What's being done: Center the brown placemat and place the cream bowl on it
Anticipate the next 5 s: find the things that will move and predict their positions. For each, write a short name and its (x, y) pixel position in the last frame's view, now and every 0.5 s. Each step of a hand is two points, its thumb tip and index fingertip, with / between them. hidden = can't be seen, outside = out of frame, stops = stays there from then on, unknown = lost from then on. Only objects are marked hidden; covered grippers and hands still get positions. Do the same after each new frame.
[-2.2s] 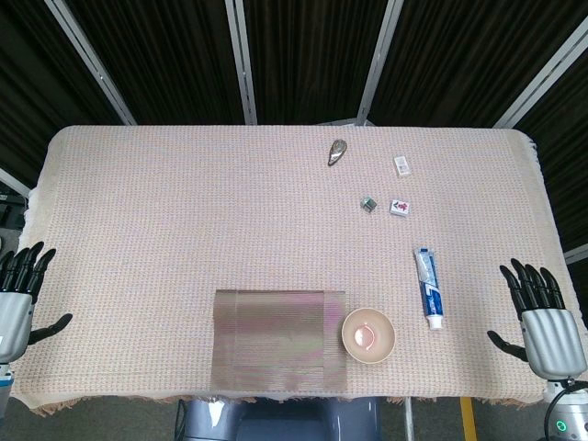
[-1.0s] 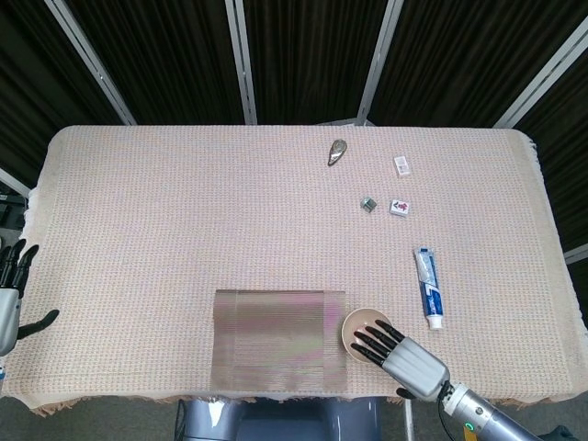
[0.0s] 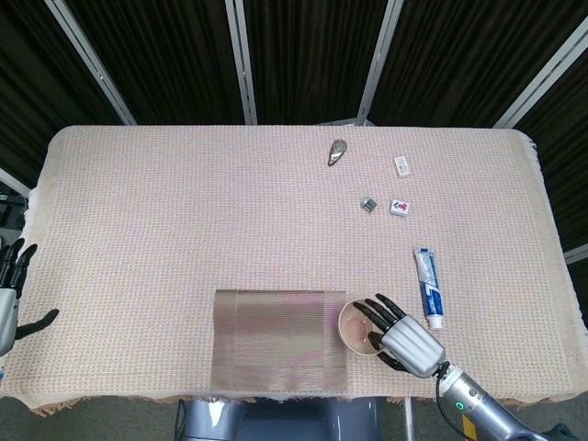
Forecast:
cream bowl: (365, 327) (400, 259) (444, 221) (442, 226) (444, 232) stops
left robot hand: (57, 311)/(35, 245) (59, 311)/(37, 245) (58, 311)/(37, 245) (62, 312)/(42, 247) (89, 328)/(81, 269) (152, 372)/(175, 343) (184, 389)/(209, 370) (209, 392)/(233, 374) (214, 391)/(237, 373) (219, 388)/(238, 373) (220, 382)/(234, 371)
right robot hand: (379, 355)/(371, 339) (405, 289)/(403, 277) (446, 250)/(447, 239) (447, 266)/(441, 217) (453, 284)/(456, 221) (469, 323)/(479, 257) (479, 327)/(489, 260) (478, 325)/(490, 258) (479, 324)/(492, 257) stops

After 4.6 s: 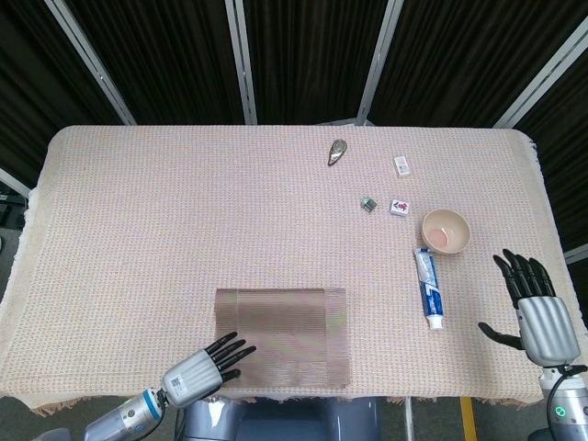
brown placemat: (282, 338) (281, 337) (281, 336) (282, 333) (278, 324) (248, 291) (236, 275) stops
left robot hand: (220, 387)/(239, 373) (220, 380)/(233, 370) (221, 379)/(231, 369) (227, 361)/(234, 352) (208, 285)/(215, 274) (168, 260)/(160, 222) (128, 261)/(108, 203) (99, 283)/(77, 217) (91, 295)/(72, 228) stops
right robot hand: (480, 324)/(494, 256) (481, 323)/(497, 255) (482, 323)/(498, 255) (481, 324)/(496, 256) (482, 323)/(499, 255) (478, 326)/(491, 259) (454, 334)/(451, 270) (399, 343)/(371, 290) (345, 343)/(301, 304) (327, 337)/(285, 302) (316, 334)/(276, 300)

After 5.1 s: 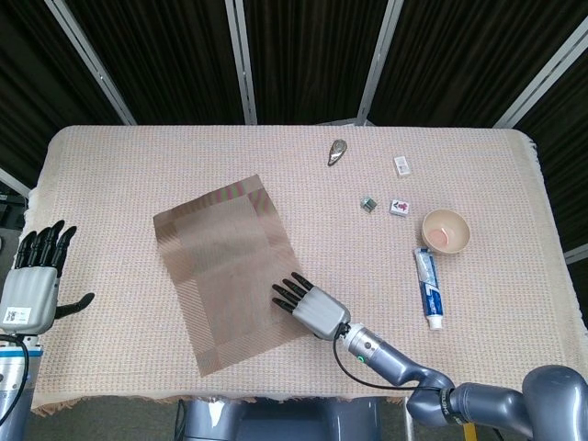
brown placemat: (237, 274) (235, 273) (236, 272) (236, 272) (255, 287) (319, 307) (340, 283) (338, 276) stops
left robot hand: (93, 295)/(75, 228) (93, 296)/(74, 229) (94, 298)/(77, 230) (95, 299)/(78, 231) (95, 301)/(80, 233) (95, 303)/(79, 235) (94, 303)/(79, 236) (99, 305)/(88, 238) (132, 317)/(141, 255) (182, 315)/(204, 280) (218, 312)/(242, 288)
right robot hand: (313, 333)/(274, 300) (300, 328)/(269, 300) (302, 320)/(284, 302) (303, 318)/(293, 307) (330, 328)/(321, 317) (403, 318)/(396, 308) (412, 260)/(404, 246) (425, 229)/(410, 195) (467, 275)/(473, 216) (476, 312)/(492, 246) (480, 314)/(498, 247)

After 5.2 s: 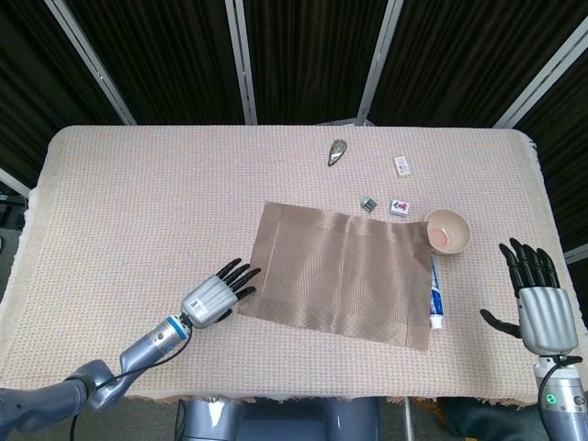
brown placemat: (338, 275) (338, 275) (338, 275) (335, 279) (327, 284) (297, 298) (285, 303) stops
left robot hand: (231, 311)/(254, 289) (243, 312)/(263, 295) (249, 311)/(266, 298) (252, 313)/(264, 304) (241, 323)/(251, 314) (211, 345)/(220, 336) (198, 353)/(207, 342) (178, 354)/(207, 312) (130, 314)/(135, 251) (105, 295)/(97, 229) (101, 292)/(93, 226)
right robot hand: (481, 311)/(501, 245) (485, 311)/(506, 244) (485, 311)/(506, 244) (483, 311)/(505, 245) (483, 313)/(505, 247) (481, 316)/(503, 250) (481, 317)/(503, 250) (478, 319)/(497, 252) (464, 304)/(469, 239) (452, 275)/(449, 229) (443, 262)/(441, 238)

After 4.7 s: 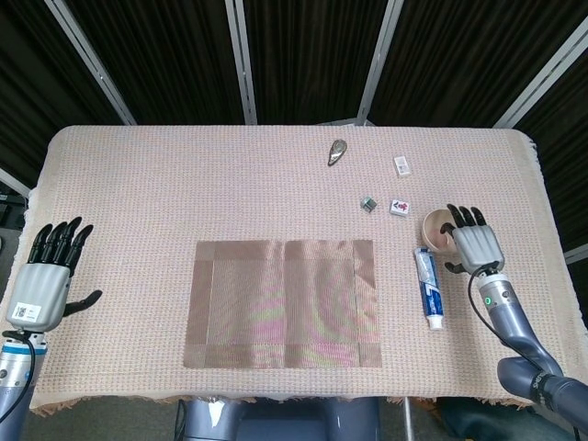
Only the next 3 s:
cream bowl: (446, 232) (446, 233) (433, 227) (360, 250) (308, 277) (273, 297) (275, 296)
right robot hand: (447, 265)/(442, 230) (441, 260)/(440, 243) (428, 254)/(429, 242) (367, 275)/(361, 263) (317, 298)/(309, 288) (282, 315)/(270, 304) (287, 316)/(261, 291)

